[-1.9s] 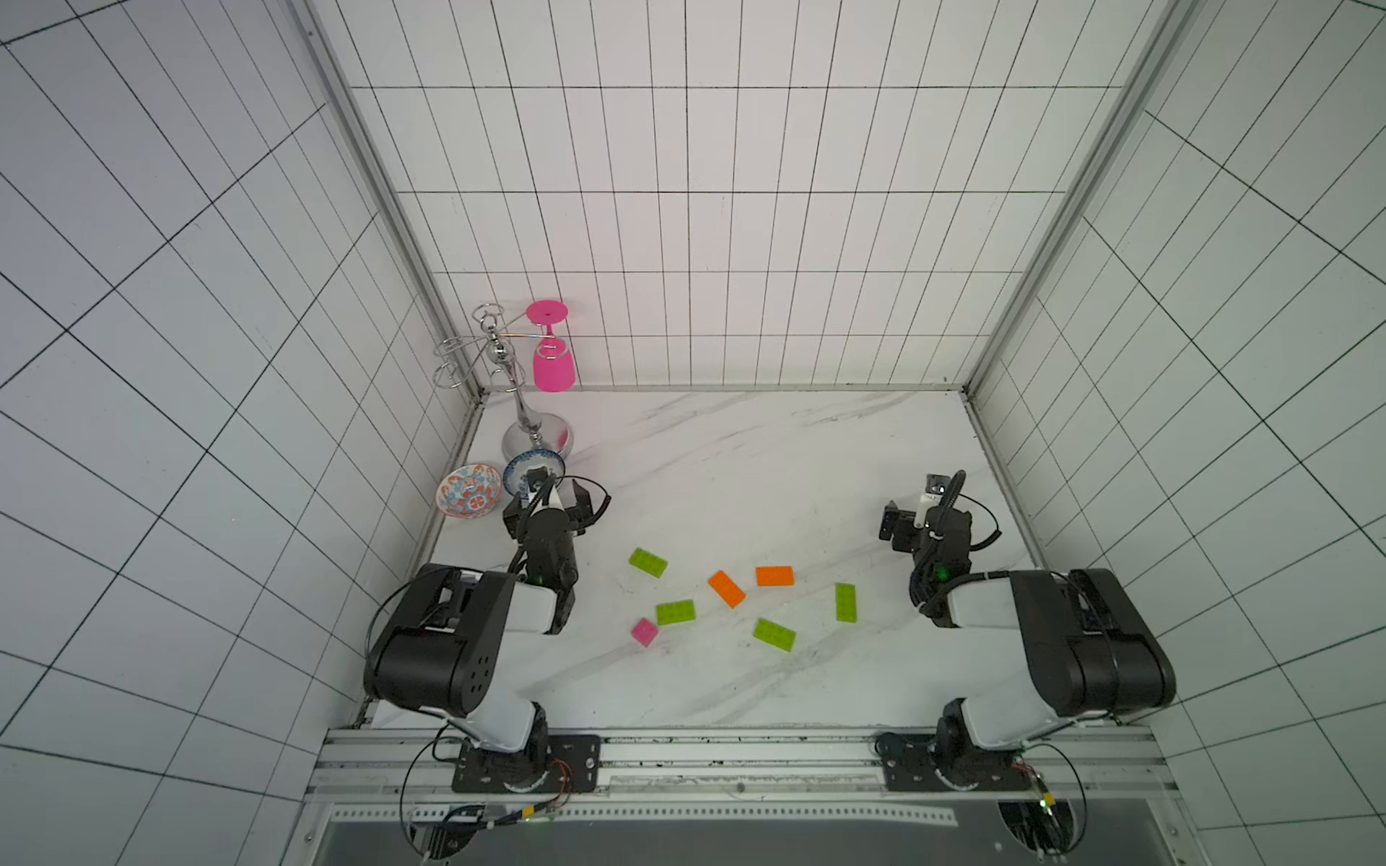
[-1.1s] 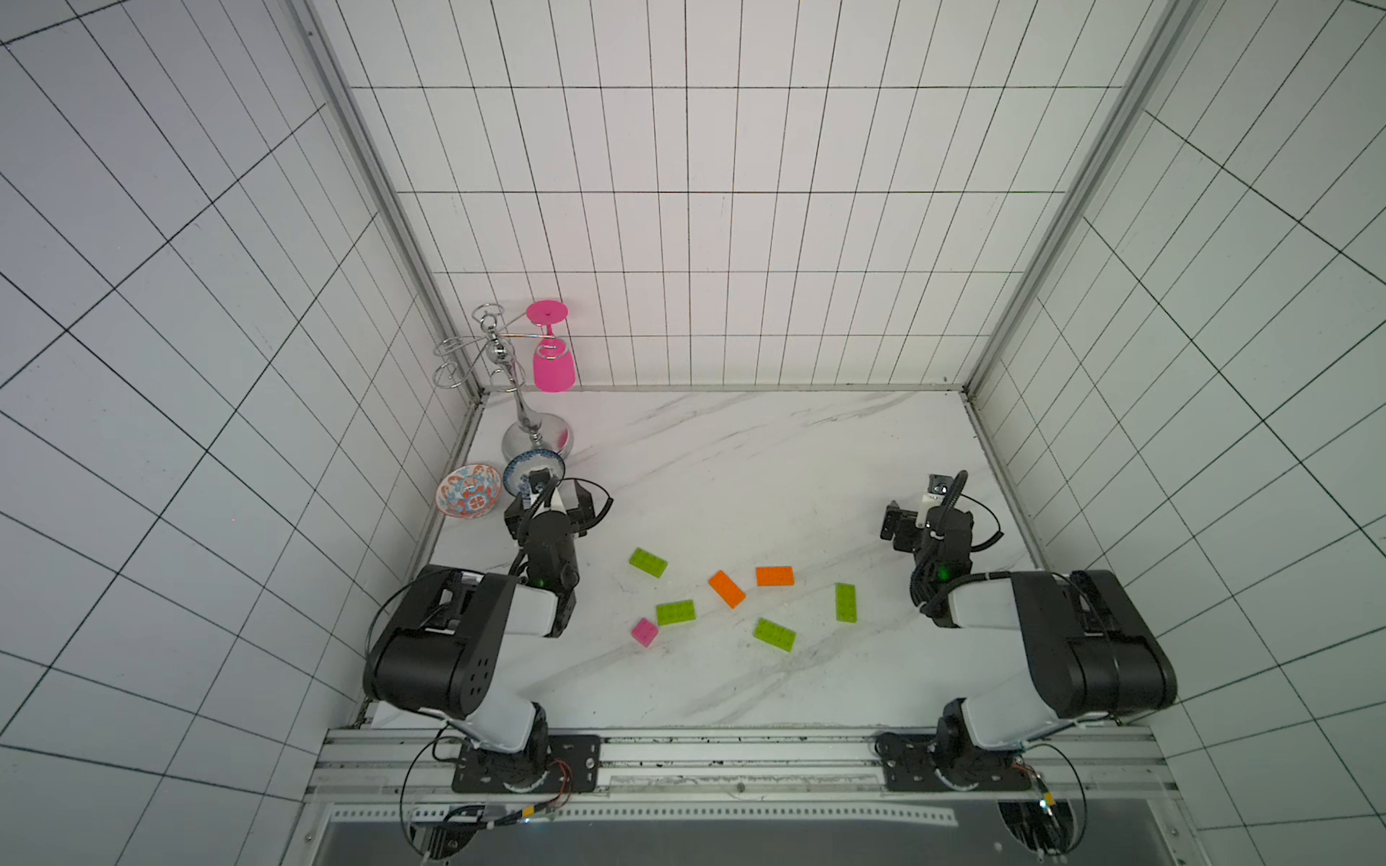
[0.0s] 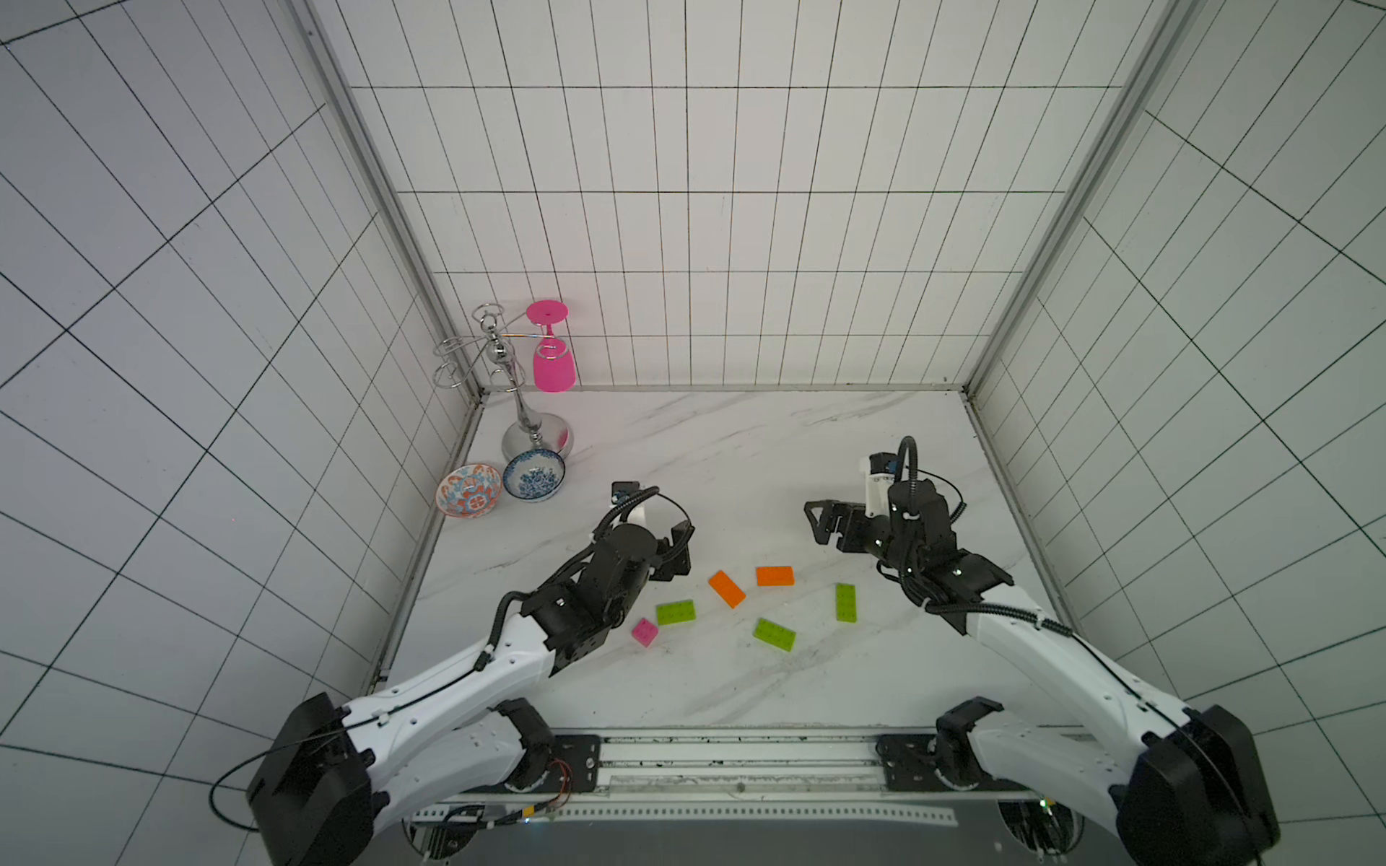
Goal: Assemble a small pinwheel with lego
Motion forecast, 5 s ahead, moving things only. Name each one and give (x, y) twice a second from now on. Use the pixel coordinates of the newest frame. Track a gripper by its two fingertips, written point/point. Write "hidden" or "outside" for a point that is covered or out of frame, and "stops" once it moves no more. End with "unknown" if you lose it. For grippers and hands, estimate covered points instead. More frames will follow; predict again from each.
orange lego brick: (725, 589) (725, 589) (725, 589) (725, 589) hidden (721, 563) (726, 550) stops
left gripper: (654, 533)/(691, 526) (667, 567)/(689, 563) (639, 576)/(652, 543) (639, 576)/(652, 546) (641, 578)/(652, 547) (644, 581)/(655, 551) (653, 582)/(664, 552) (674, 589)/(688, 557) (690, 605)/(707, 571) stops
right gripper: (819, 541)/(808, 507) (775, 606)/(762, 578) (732, 600)/(715, 572) (730, 606)/(708, 580) (730, 602)/(708, 576) (724, 584)/(702, 560) (726, 563)/(706, 537) (743, 553)/(726, 526) (754, 562)/(745, 533) (758, 575)/(753, 545) (765, 598)/(750, 568)

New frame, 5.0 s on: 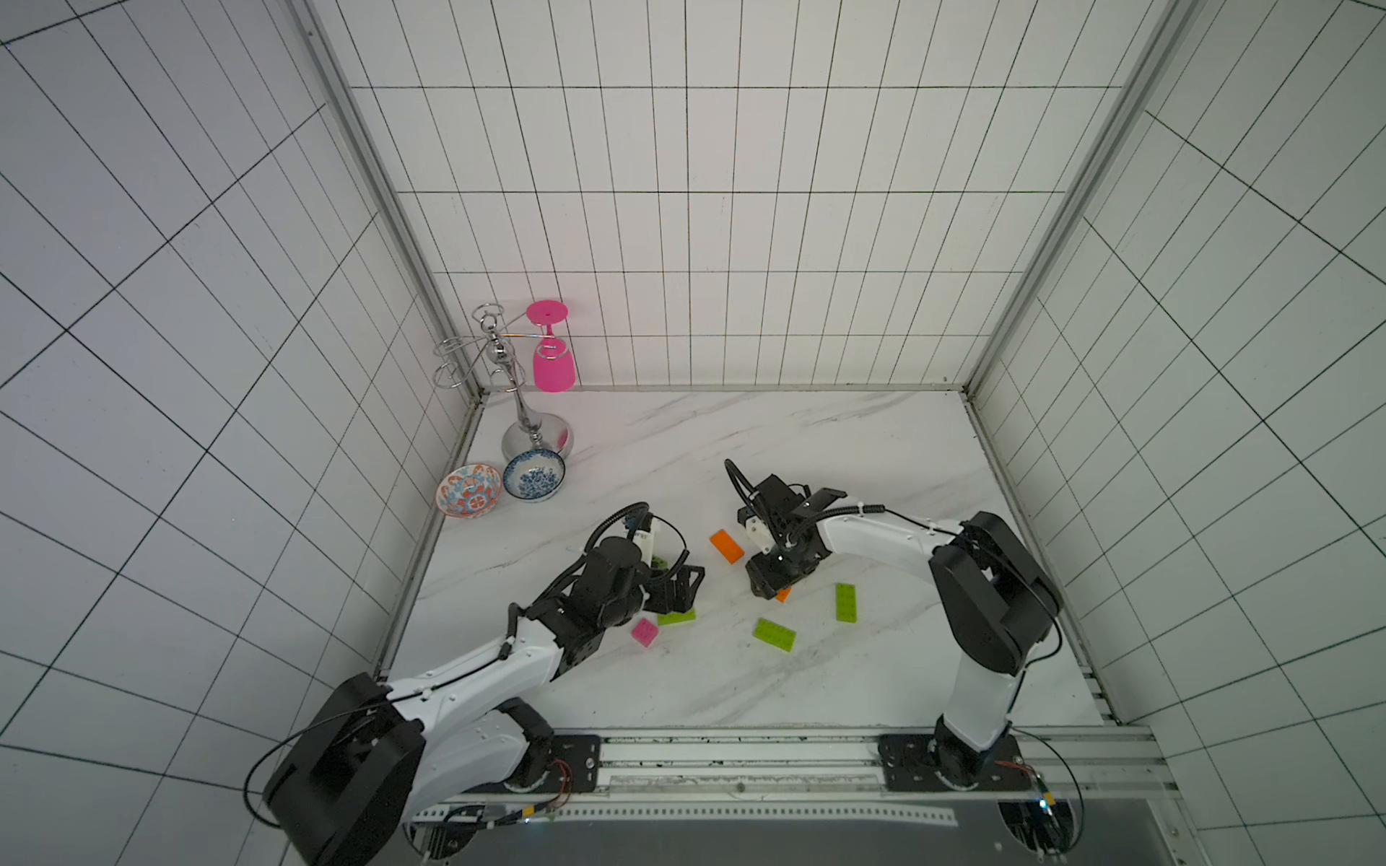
orange lego brick: (773, 585) hidden hidden (760, 587) (754, 579) (750, 570) (749, 569) (749, 569) (749, 569) hidden (749, 569)
left gripper: (686, 608)/(704, 569) (680, 611)/(698, 574) (668, 598)/(683, 564) (669, 600)/(684, 567) (671, 600)/(686, 565) (671, 600)/(686, 565) (671, 600)/(686, 565) (671, 600)/(686, 565) (663, 601)/(680, 564) (653, 627)/(672, 584) (678, 652)/(702, 611)
right gripper: (765, 598)/(749, 567) (772, 604)/(752, 574) (765, 604)/(741, 574) (758, 600)/(735, 572) (752, 592)/(730, 563) (749, 581)/(728, 555) (749, 580)/(728, 554) (745, 582)/(726, 556) (752, 587)/(732, 558) (758, 614)/(736, 585) (778, 649)/(757, 617)

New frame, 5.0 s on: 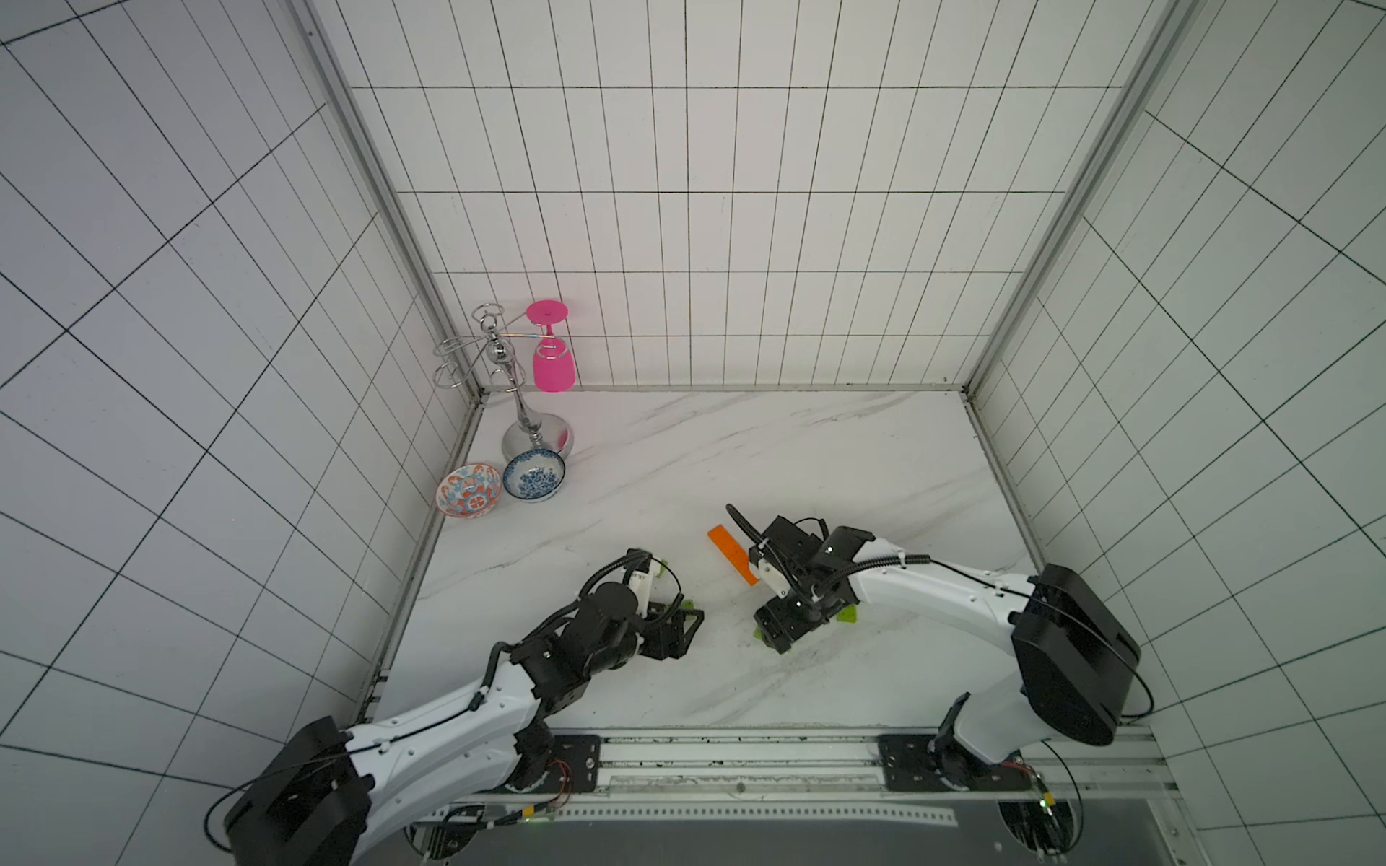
lime green lego brick: (773, 634) (773, 634) hidden hidden (767, 641) (767, 641) (767, 641) (767, 641) (769, 641) (782, 576) (760, 549)
left gripper: (680, 654)/(704, 613) (680, 649)/(704, 606) (678, 647)/(702, 602) (673, 645)/(695, 598) (673, 645)/(693, 598) (673, 645)/(693, 598) (673, 645)/(693, 598) (673, 645)/(693, 598) (673, 645)/(693, 598) (693, 580)/(706, 539) (685, 556)/(701, 521)
right gripper: (780, 652)/(758, 619) (775, 652)/(756, 619) (775, 656)/(756, 624) (771, 665)/(747, 632) (765, 652)/(745, 617) (765, 652)/(743, 617) (760, 652)/(738, 617) (760, 652)/(738, 617) (760, 652)/(738, 617) (780, 585)/(765, 550) (755, 555)/(741, 524)

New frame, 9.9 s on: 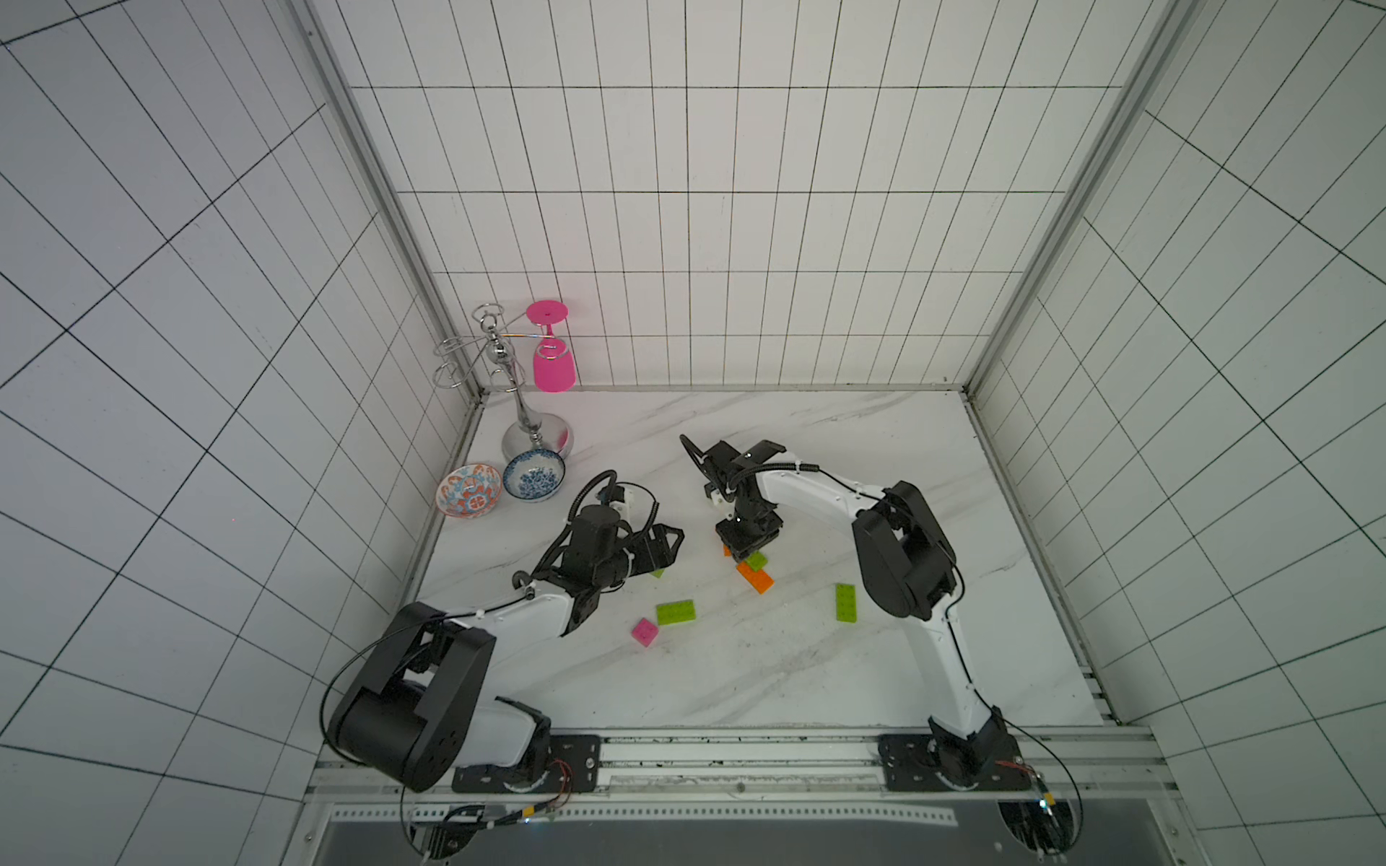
orange lego brick: (754, 576) (754, 576) (754, 576) (765, 574) (819, 552) stops
lime green lego brick: (749, 552) (749, 552) (749, 552) (754, 554) (823, 533) stops
left gripper: (671, 561)/(684, 530) (674, 563)/(687, 533) (676, 565)/(689, 535) (676, 565)/(689, 535) (673, 565)/(686, 535) (676, 574)/(689, 541) (676, 572)/(687, 540) (695, 578)/(709, 546) (708, 584)/(723, 551) stops
right gripper: (738, 556)/(719, 528) (732, 544)/(717, 515) (730, 539)/(717, 511) (721, 543)/(704, 515) (721, 548)/(702, 520) (732, 539)/(717, 511) (743, 550)/(728, 522) (790, 539)/(779, 509) (819, 533)/(810, 503) stops

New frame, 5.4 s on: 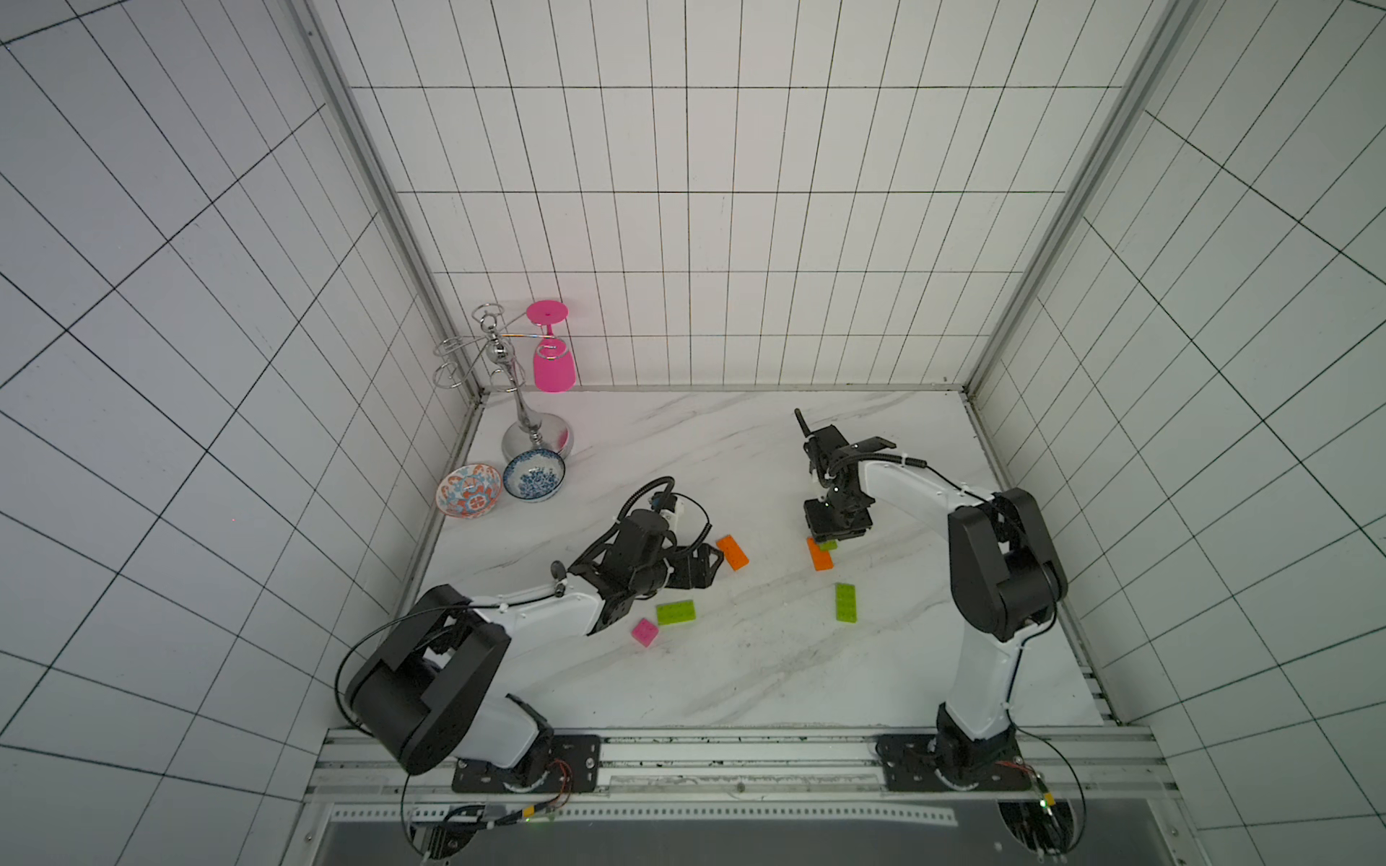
orange lego brick: (819, 552) (819, 552) (819, 552) (765, 580) (765, 586) (761, 581) (755, 582) stops
lime green lego brick: (823, 533) (823, 533) (823, 533) hidden hidden hidden hidden hidden hidden (749, 559) (749, 559)
left gripper: (708, 585)/(723, 552) (706, 585)/(721, 552) (706, 585)/(721, 552) (680, 576)/(695, 546) (682, 574)/(697, 544) (682, 576)/(697, 545) (682, 576)/(697, 546) (682, 576)/(697, 546) (682, 576)/(697, 546) (683, 577)/(699, 547) (693, 589)/(708, 560)
right gripper: (816, 537)/(808, 509) (816, 539)/(808, 509) (819, 543)/(808, 511) (769, 574)/(749, 546) (767, 580)/(745, 552) (763, 573)/(741, 545) (757, 573)/(737, 545) (753, 574)/(734, 544) (749, 570)/(730, 539) (742, 560)/(725, 530) (739, 557)/(720, 527)

